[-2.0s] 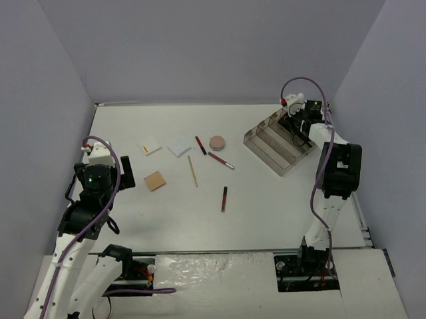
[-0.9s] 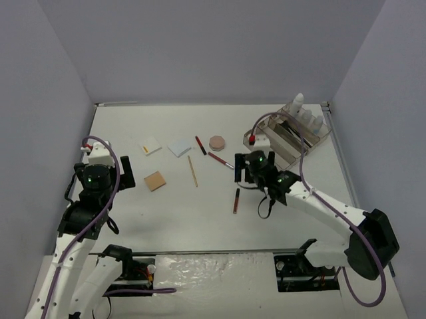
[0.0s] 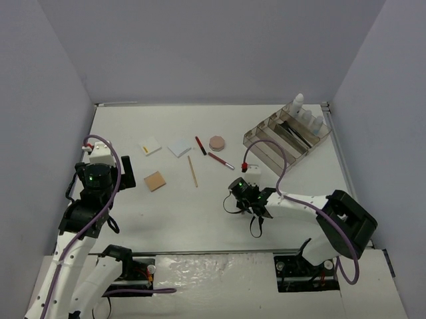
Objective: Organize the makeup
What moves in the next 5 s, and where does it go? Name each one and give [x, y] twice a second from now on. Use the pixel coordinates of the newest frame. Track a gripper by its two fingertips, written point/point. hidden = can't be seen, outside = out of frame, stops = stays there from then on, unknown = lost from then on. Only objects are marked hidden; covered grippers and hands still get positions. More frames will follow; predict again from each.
red lip gloss with silver cap: [221, 161] [221, 161] [221, 161] [221, 161] [221, 161] [221, 161] [219, 162] [250, 133] hidden [282, 140] [282, 140]
robot's right gripper: [243, 200]/[245, 200] [262, 140]/[264, 140] [277, 134]/[278, 134] [277, 135]/[281, 132] [248, 133]/[257, 126] [215, 164]/[224, 156] [218, 164]/[219, 163] [237, 146]/[238, 145] [279, 129]/[280, 128] [275, 138]/[286, 132] [224, 138]/[239, 132]

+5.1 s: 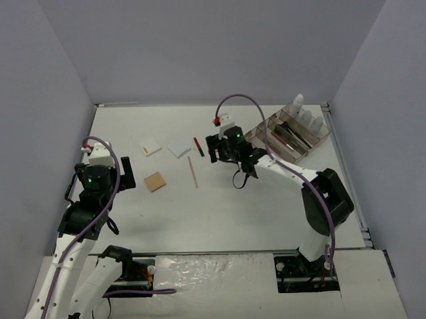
thin gold makeup pencil: [193, 171] [193, 171] hidden hidden hidden hidden hidden hidden [287, 140] hidden hidden
red lip gloss with black cap: [198, 146] hidden hidden [198, 146] [198, 146] [198, 146] [198, 146] hidden hidden hidden [242, 124]
robot's right gripper: [213, 150]/[227, 145] [190, 171]/[202, 167] [194, 169]/[194, 169] [229, 145]/[229, 145] [276, 134]/[276, 134] [276, 138]/[287, 132] [241, 127]/[254, 120] [197, 146]/[207, 140] [195, 146]/[201, 143] [202, 151]/[203, 150] [247, 122]/[248, 121]

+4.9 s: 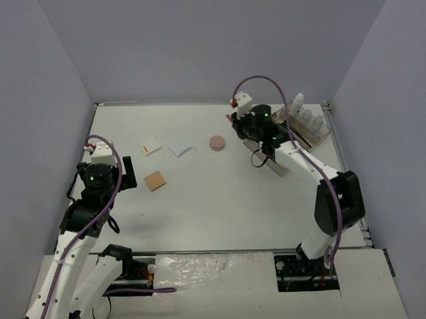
red lip gloss with black cap: [234, 124] [275, 126] [280, 135] [279, 137] [279, 137] [279, 137] [279, 137] hidden hidden hidden hidden
round pink compact: [217, 143] [217, 143] [217, 143] [217, 143] [217, 143] hidden hidden hidden hidden [267, 149] hidden
robot's right gripper: [234, 127]/[235, 126] [277, 129]/[278, 128] [279, 137]/[286, 134] [248, 138]/[264, 128] [209, 140]/[224, 130] [209, 148]/[222, 140] [214, 148]/[224, 142] [246, 131]/[258, 127] [257, 144]/[270, 141] [256, 143]/[271, 140] [211, 159]/[228, 147]

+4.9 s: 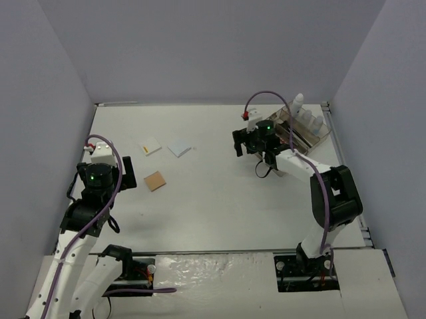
tan square palette: [155, 181] [155, 181] [155, 181] [155, 181] [155, 180] hidden hidden [197, 179] [210, 181] [210, 176] [225, 165]
robot's left gripper: [101, 174]/[129, 170] [115, 180]/[139, 174] [141, 189]/[163, 181] [147, 186]/[167, 177] [150, 185]/[165, 177] [150, 187]/[163, 180] [156, 190]/[171, 187] [183, 178]/[197, 186] [198, 178]/[209, 190] [201, 174]/[212, 186] [201, 170]/[217, 184]
robot's right gripper: [237, 147]/[254, 141] [204, 164]/[222, 153] [234, 157]/[257, 150] [240, 163]/[263, 156] [240, 165]/[261, 158] [240, 165]/[262, 158] [234, 168]/[253, 158] [217, 164]/[231, 156] [207, 175]/[217, 169] [208, 176]/[213, 174] [212, 173]/[213, 173]

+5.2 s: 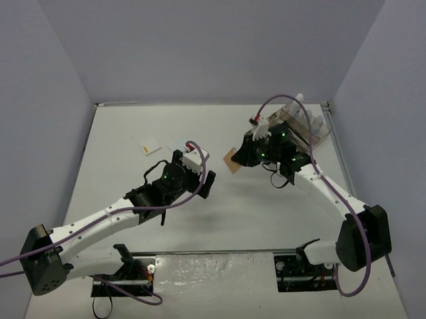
tan square palette: [234, 160] [251, 145] [259, 140] [255, 141] [254, 142] [254, 142] [254, 142] [254, 142] [254, 142] [254, 142] hidden
white palette with yellow label: [150, 146] [150, 146] [150, 146] [150, 146] hidden [150, 146] [149, 149] [146, 154] [163, 169] [208, 174] [219, 174]
robot's left gripper: [192, 165]/[212, 178] [135, 162]/[159, 159] [132, 166]/[156, 162] [136, 171]/[159, 165] [139, 165]/[160, 156] [142, 151]/[159, 141] [142, 152]/[157, 141] [140, 160]/[153, 152] [163, 169]/[180, 167] [198, 170]/[212, 181] [208, 164]/[221, 178]
robot's right gripper: [233, 159]/[234, 158] [260, 140]/[261, 140] [259, 139]/[260, 139] [252, 144]/[263, 139] [258, 140]/[278, 134] [255, 145]/[275, 140] [252, 146]/[273, 141] [246, 152]/[266, 146] [241, 151]/[259, 145] [228, 157]/[238, 152] [217, 168]/[224, 164]

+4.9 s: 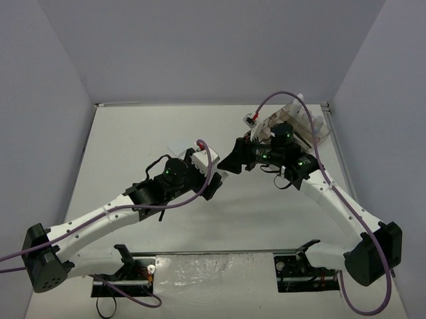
white palette with yellow label: [218, 175] [221, 172] [230, 168] [274, 143] [280, 153] [282, 160] stops
pale blue square palette: [180, 148] [180, 148] [180, 148] [180, 148] [180, 148] [180, 148] [180, 148] [180, 148] [180, 148] [179, 150] [176, 164]
robot's left gripper: [206, 166]/[220, 180] [211, 162]/[224, 176] [204, 158]/[223, 174] [135, 152]/[160, 153] [128, 166]/[152, 164] [131, 169]/[154, 166] [152, 162]/[172, 154] [173, 151]/[189, 141] [172, 152]/[188, 142] [172, 155]/[183, 147] [172, 166]/[187, 165]
robot's right gripper: [219, 166]/[226, 161] [218, 169]/[218, 168] [235, 161]/[236, 161] [274, 148]/[275, 148] [278, 152]/[280, 151] [274, 151]/[287, 146] [277, 138]/[300, 135] [269, 146]/[291, 143] [263, 147]/[284, 142] [262, 148]/[284, 143] [247, 160]/[264, 153]

